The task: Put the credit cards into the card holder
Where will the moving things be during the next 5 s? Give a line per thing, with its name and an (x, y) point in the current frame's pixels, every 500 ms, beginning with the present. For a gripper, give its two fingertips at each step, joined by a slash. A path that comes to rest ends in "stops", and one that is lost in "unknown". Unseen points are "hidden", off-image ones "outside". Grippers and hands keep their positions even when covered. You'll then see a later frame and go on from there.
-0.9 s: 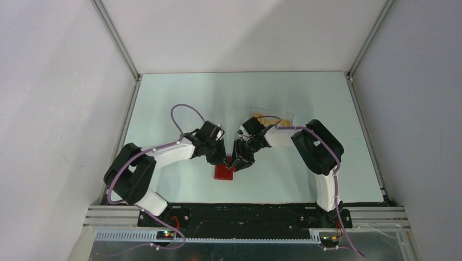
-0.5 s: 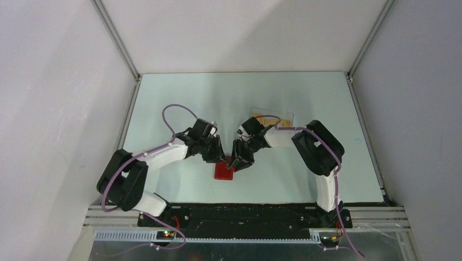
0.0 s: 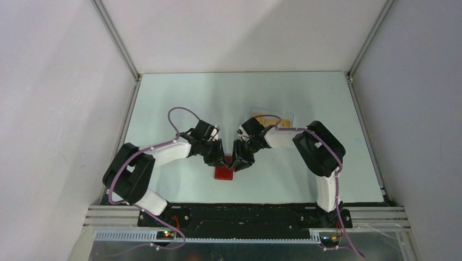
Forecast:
robot's left gripper: (224, 166)/(228, 165) (226, 166)/(228, 166) (227, 166)/(227, 166) (226, 164)/(226, 164) (225, 164)/(225, 164) (224, 165)/(224, 165) (214, 161)/(222, 159) (208, 170)/(212, 168) (211, 169)/(213, 169) stops

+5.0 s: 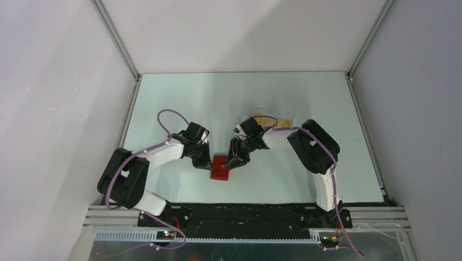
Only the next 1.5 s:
robot's left gripper: (213, 169)/(213, 169) (213, 169)/(213, 169) (203, 160)/(219, 156) (162, 142)/(180, 134)
robot's right gripper: (225, 167)/(228, 169) (225, 169)/(228, 170) (223, 164)/(239, 165) (289, 134)/(309, 140)

